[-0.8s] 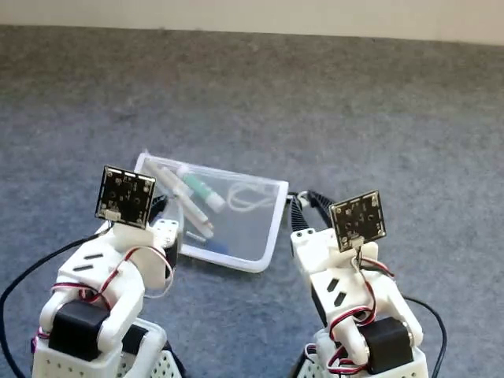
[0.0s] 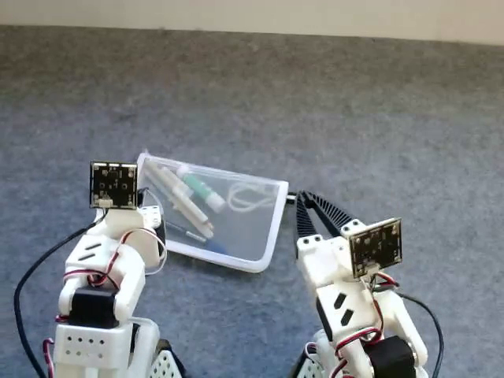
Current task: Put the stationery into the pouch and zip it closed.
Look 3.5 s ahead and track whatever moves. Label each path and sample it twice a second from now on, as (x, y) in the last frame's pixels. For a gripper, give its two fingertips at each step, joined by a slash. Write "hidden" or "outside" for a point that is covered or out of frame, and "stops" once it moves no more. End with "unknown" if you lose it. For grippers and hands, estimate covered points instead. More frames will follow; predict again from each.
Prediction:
left gripper: (150, 191)/(144, 190) (152, 209)/(147, 208) (155, 227)/(150, 226) (158, 243)/(153, 242) (159, 254)/(154, 253) (160, 265)/(155, 263) stops
right gripper: (298, 194)/(303, 192) (304, 210)/(309, 208) (310, 226)/(315, 225) (315, 241)/(320, 240) (315, 252)/(320, 250) (315, 262)/(320, 261) stops

